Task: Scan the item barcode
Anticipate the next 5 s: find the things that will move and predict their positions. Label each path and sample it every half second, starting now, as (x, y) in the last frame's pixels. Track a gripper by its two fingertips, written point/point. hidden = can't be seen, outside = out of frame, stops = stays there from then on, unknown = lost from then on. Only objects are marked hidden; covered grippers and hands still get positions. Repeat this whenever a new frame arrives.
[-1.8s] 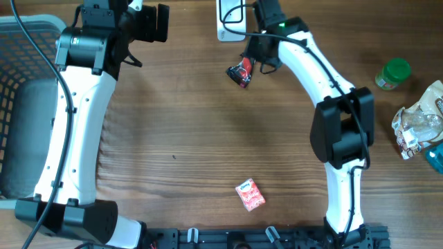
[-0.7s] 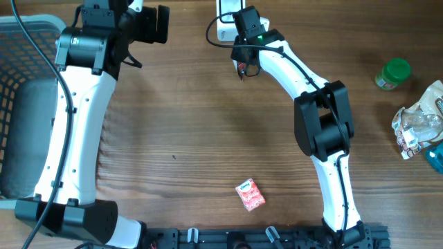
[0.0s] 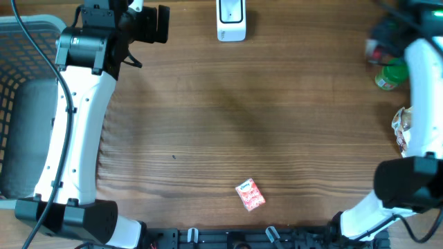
red and black snack packet: (376, 52) (410, 139) (418, 167) stops
pink tissue pack: (250, 194) (250, 194) (250, 194) (250, 194) hidden hidden hidden (262, 147) (262, 147) (262, 147) (272, 142)
robot's left gripper: (121, 5)/(164, 14) (128, 5)/(171, 13) (90, 9)/(142, 15) (73, 23)/(128, 23) (72, 23)/(128, 23) (73, 25)/(128, 25) (73, 25)/(128, 25) (75, 31)/(129, 30) (76, 34)/(130, 33) (76, 38)/(130, 37) (76, 38)/(130, 37)
robot's right gripper: (391, 40)/(392, 41) (411, 113)/(429, 137) (289, 94)/(325, 109) (235, 191)/(264, 208) (224, 186)/(245, 211) (221, 171)/(251, 180) (232, 160)/(262, 147) (258, 137)/(273, 116) (252, 153)/(268, 127) (254, 154)/(271, 133) (257, 141)/(277, 119)

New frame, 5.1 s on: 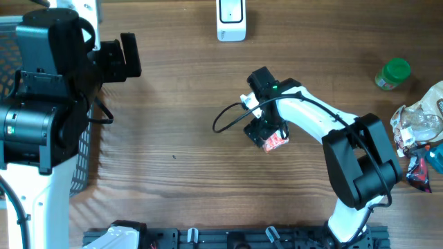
pink tissue pack: (274, 140) (274, 141) (267, 144) (233, 153) (213, 138) (200, 98) (226, 50) hidden hidden hidden hidden
robot's left gripper: (77, 39)/(130, 38) (78, 38)/(132, 38) (80, 38)/(133, 38) (83, 40)/(135, 40) (86, 44)/(138, 43) (87, 45)/(138, 44) (88, 55)/(139, 54) (89, 56)/(138, 53) (95, 55)/(143, 52) stops
robot's right gripper: (256, 140)/(278, 120) (258, 143)/(286, 131) (259, 144)/(272, 140) (221, 146)/(236, 156) (204, 128)/(214, 147) (195, 92)/(201, 94) (221, 46)/(238, 45) (222, 16)/(242, 13) (216, 10)/(235, 4) (220, 8)/(238, 3) outside

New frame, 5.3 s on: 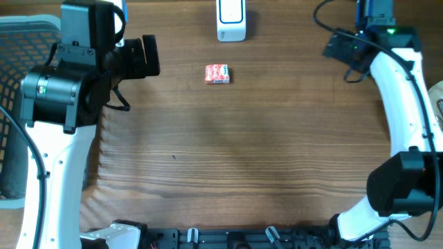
pink tissue pack: (217, 74) (209, 71) (241, 45) (291, 57) (353, 94) (415, 132) stops
robot's left gripper: (104, 49)/(152, 47) (99, 53)/(147, 50) (97, 52)/(146, 50) outside outside/(49, 142) (39, 158)/(115, 156) (97, 174)/(163, 192) (118, 188)/(178, 218) (96, 191)/(163, 213) (81, 182)/(148, 203) (119, 121)/(162, 134)
robot's right gripper: (329, 49)/(362, 65) (192, 75)/(221, 70) (207, 74)/(221, 72) (362, 37)/(380, 40) (417, 89)/(434, 96) (411, 99)/outside outside outside (427, 168)/outside (396, 175)/outside (339, 119)/(380, 118)

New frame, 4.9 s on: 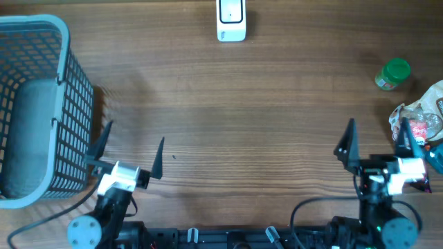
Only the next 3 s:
robot's left gripper: (113, 121)/(159, 135) (130, 131)/(167, 143) (136, 143)/(171, 155) (136, 143)/(171, 155) (126, 129)/(164, 136) (118, 131)/(155, 133) (118, 131)/(155, 133)
robot's right gripper: (351, 119)/(400, 117) (326, 125)/(361, 126) (314, 128)/(348, 124) stops

